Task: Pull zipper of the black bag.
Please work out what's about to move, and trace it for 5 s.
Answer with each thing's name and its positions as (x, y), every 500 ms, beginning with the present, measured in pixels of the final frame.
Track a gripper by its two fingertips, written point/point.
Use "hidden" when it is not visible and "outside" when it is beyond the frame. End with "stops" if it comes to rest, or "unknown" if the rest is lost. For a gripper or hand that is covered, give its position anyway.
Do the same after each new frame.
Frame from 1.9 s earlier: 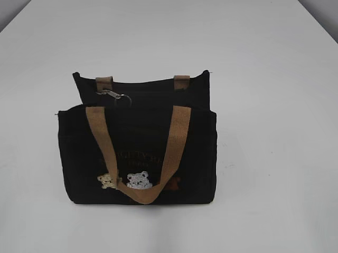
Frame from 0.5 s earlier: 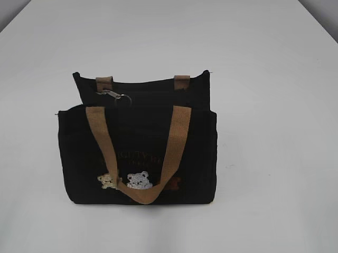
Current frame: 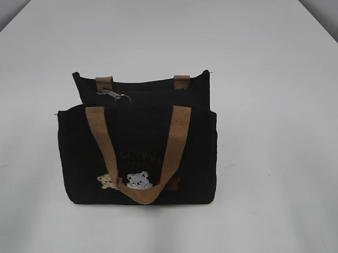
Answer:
metal zipper pull with ring: (117, 98) (117, 98) (117, 98) (117, 99) (117, 99) (117, 101) (118, 104) (119, 108) (117, 110) stops
robot's left gripper: outside (38, 76)/(56, 55) (81, 96)/(102, 83) (89, 102)/(106, 92) (100, 92)/(101, 91) stops
robot's right gripper: outside (314, 112)/outside (278, 115)/(306, 94) (275, 97)/(304, 77) (267, 94)/(296, 74) (218, 92)/(234, 69) (136, 79)/(143, 62) (125, 102)/(130, 86) (120, 118)/(123, 103) (121, 100)/(124, 86) (120, 117)/(123, 103)

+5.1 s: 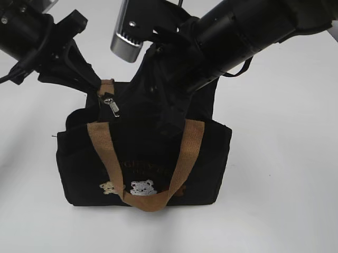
metal zipper pull with ring: (116, 111) (114, 112) (110, 119) (112, 112) (120, 106) (149, 95) (197, 104) (240, 108) hidden hidden hidden
robot's left gripper: (100, 91)/(101, 90) (99, 91)/(101, 90) (99, 92)/(100, 91) (98, 92)/(100, 91) (99, 92)/(100, 91) (98, 94)/(99, 93) (98, 94)/(99, 93) (97, 94)/(99, 93) (93, 96)/(97, 94) (0, 72)/(22, 71) outside
robot's right gripper: (120, 117)/(122, 104) (121, 119)/(123, 105) (111, 128)/(112, 114) (113, 108)/(113, 107) (116, 96)/(116, 96) (159, 87)/(159, 87) (206, 103)/(206, 103) (250, 108)/(250, 108) (255, 114)/(264, 109) (281, 153)/(309, 136) outside

